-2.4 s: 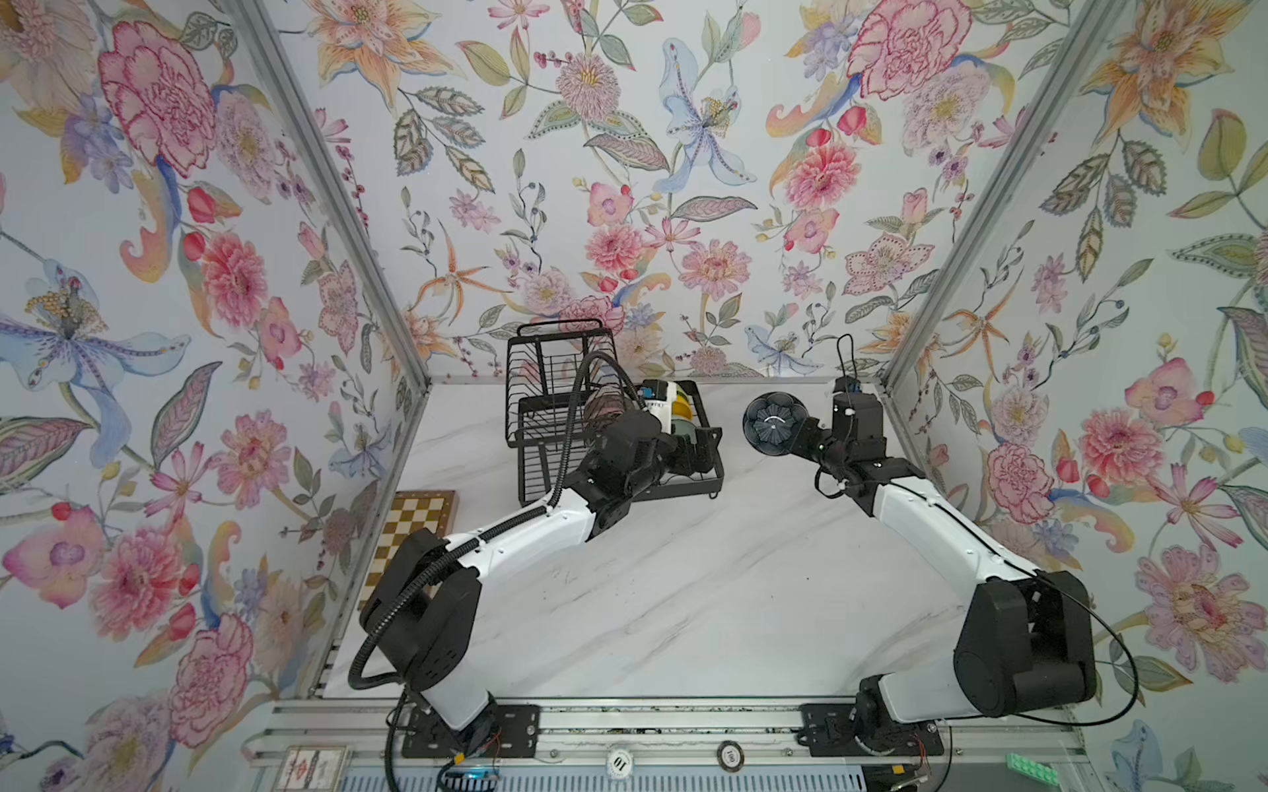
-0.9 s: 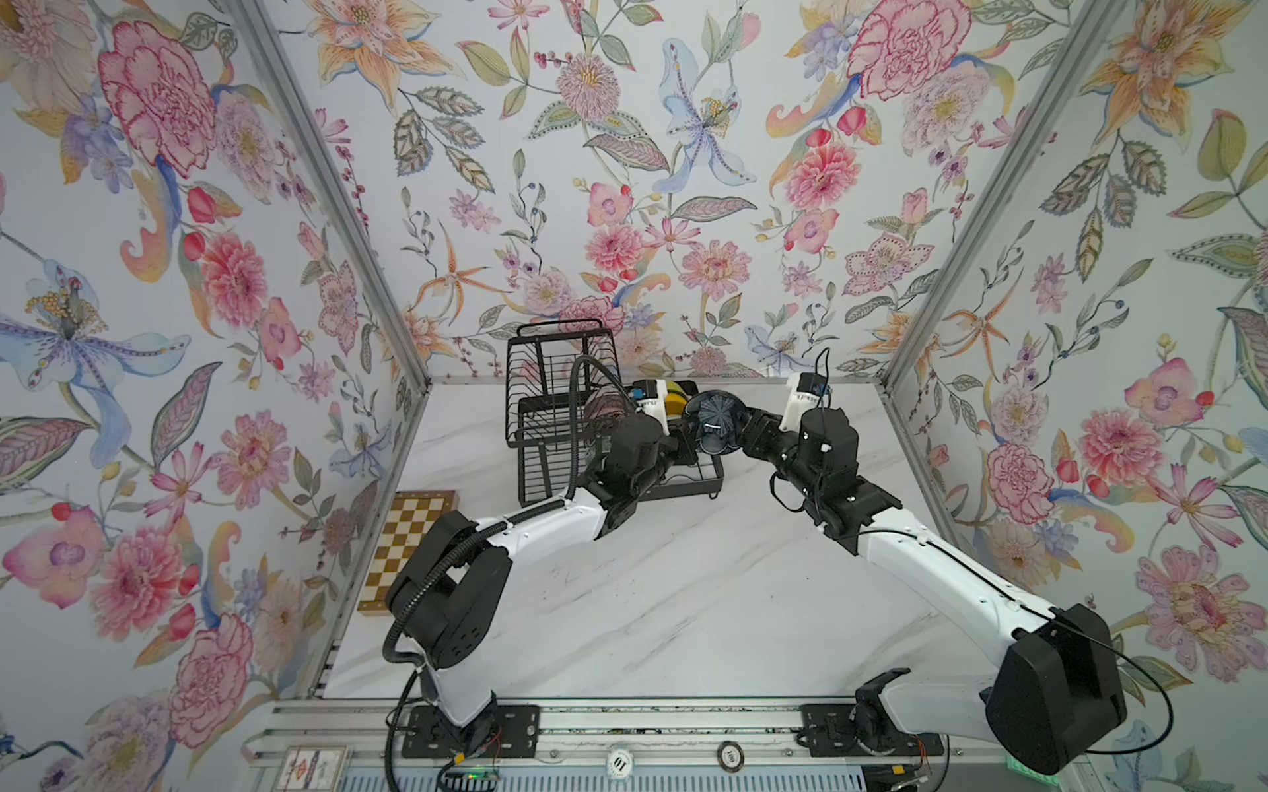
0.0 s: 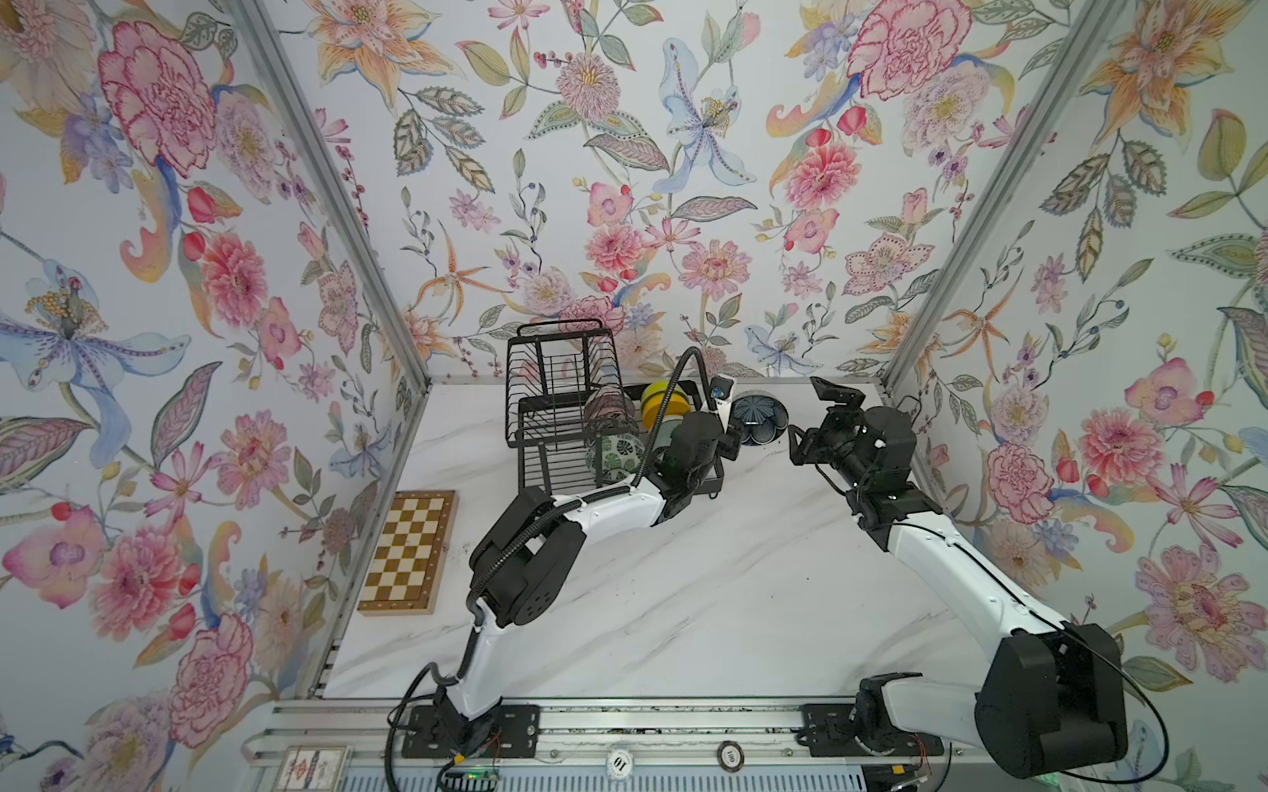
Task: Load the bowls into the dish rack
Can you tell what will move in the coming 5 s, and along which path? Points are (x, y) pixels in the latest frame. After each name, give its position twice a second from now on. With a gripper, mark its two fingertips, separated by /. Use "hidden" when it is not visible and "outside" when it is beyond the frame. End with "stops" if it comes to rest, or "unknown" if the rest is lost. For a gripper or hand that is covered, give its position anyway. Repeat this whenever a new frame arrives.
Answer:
dark blue patterned bowl: (757, 420) (757, 422) (751, 422) (742, 419) (731, 403) (717, 396) (676, 428) (672, 443) stops
robot's left gripper: (728, 403)/(733, 404) (726, 406)/(731, 408) (720, 407)/(725, 409) (716, 406)/(721, 407) (698, 401)/(725, 408) (656, 413)/(712, 421) (618, 468)/(667, 470) (614, 474)/(661, 472) stops
robot's right gripper: (813, 378)/(791, 424) (795, 376)/(770, 411) (772, 386)/(760, 402) (756, 390)/(752, 395) (741, 382)/(739, 385) (735, 379)/(733, 381) (697, 405)/(695, 408) (681, 426)/(680, 429) (684, 432)/(683, 434) (684, 426)/(683, 428) (676, 421)/(676, 424)

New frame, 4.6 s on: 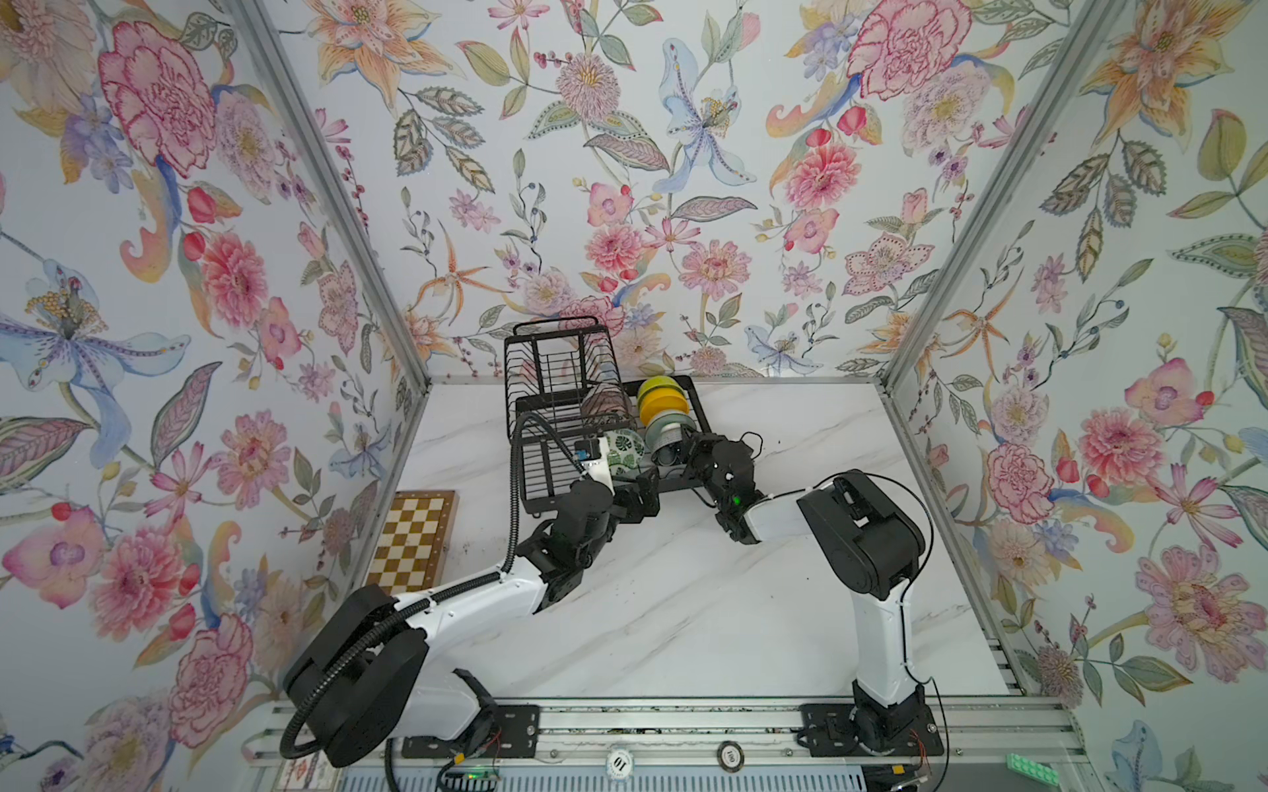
robot's left gripper: (609, 473)/(656, 470) (604, 476)/(651, 473) (602, 478)/(648, 474) (601, 479)/(647, 474) (600, 478)/(646, 474) (600, 478)/(646, 474) (600, 479)/(646, 474) (599, 477)/(645, 472) (586, 476)/(635, 474) (468, 466)/(523, 449) (421, 492)/(471, 471)
robot's right gripper: (683, 425)/(682, 428) (674, 421)/(674, 423) (679, 433)/(678, 436) (679, 435)/(679, 439) (679, 435)/(677, 450) (678, 429)/(676, 452) (680, 416)/(677, 445) (689, 406)/(682, 450) (701, 408)/(702, 453) (755, 401)/(784, 435) (864, 448)/(907, 482)

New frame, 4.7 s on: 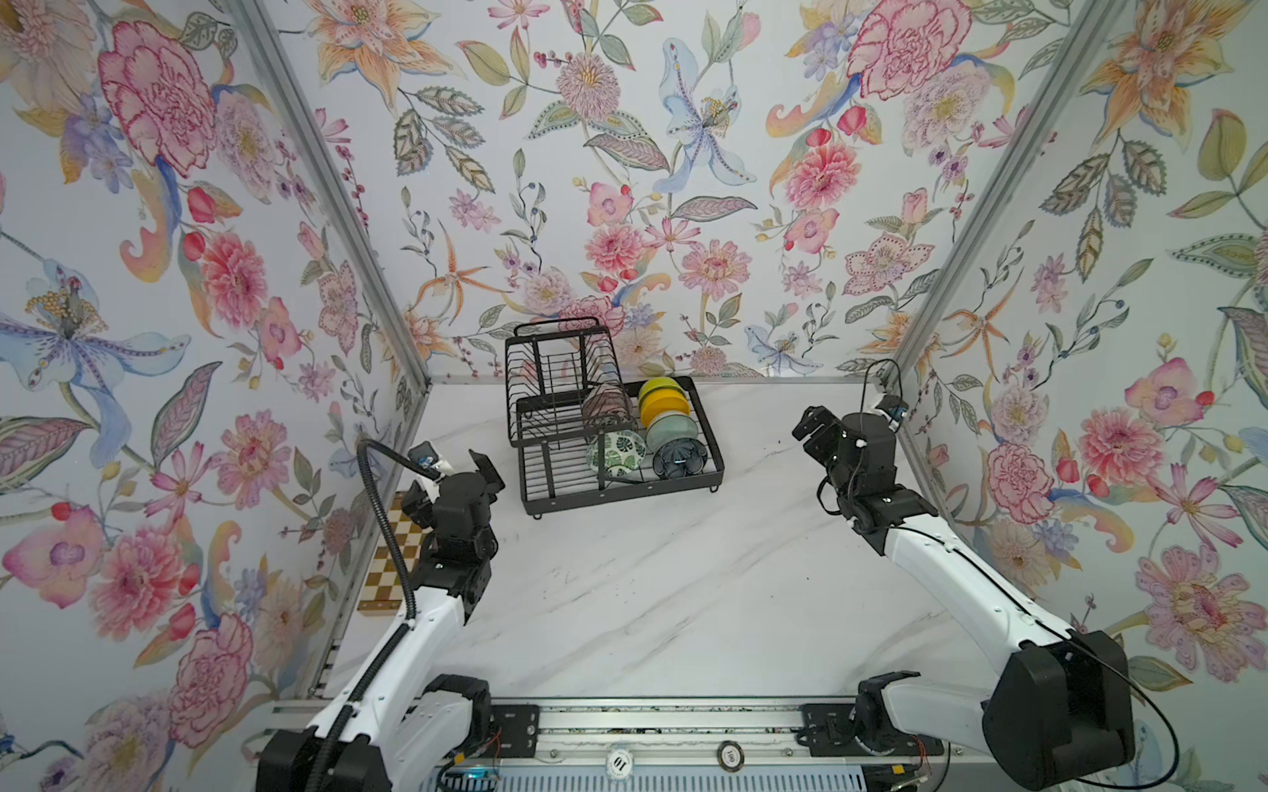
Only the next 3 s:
robot's left gripper: (421, 482)/(473, 454) (426, 491)/(475, 472) (434, 487)/(482, 473) (441, 490)/(491, 476) (443, 489)/(495, 478) (447, 499)/(498, 489) (447, 499)/(498, 489)
robot's right gripper: (807, 410)/(845, 441) (871, 458)/(918, 488) (867, 474)/(917, 499) (859, 490)/(910, 513) (865, 488)/(916, 513) (866, 498)/(917, 524) (844, 474)/(895, 488)

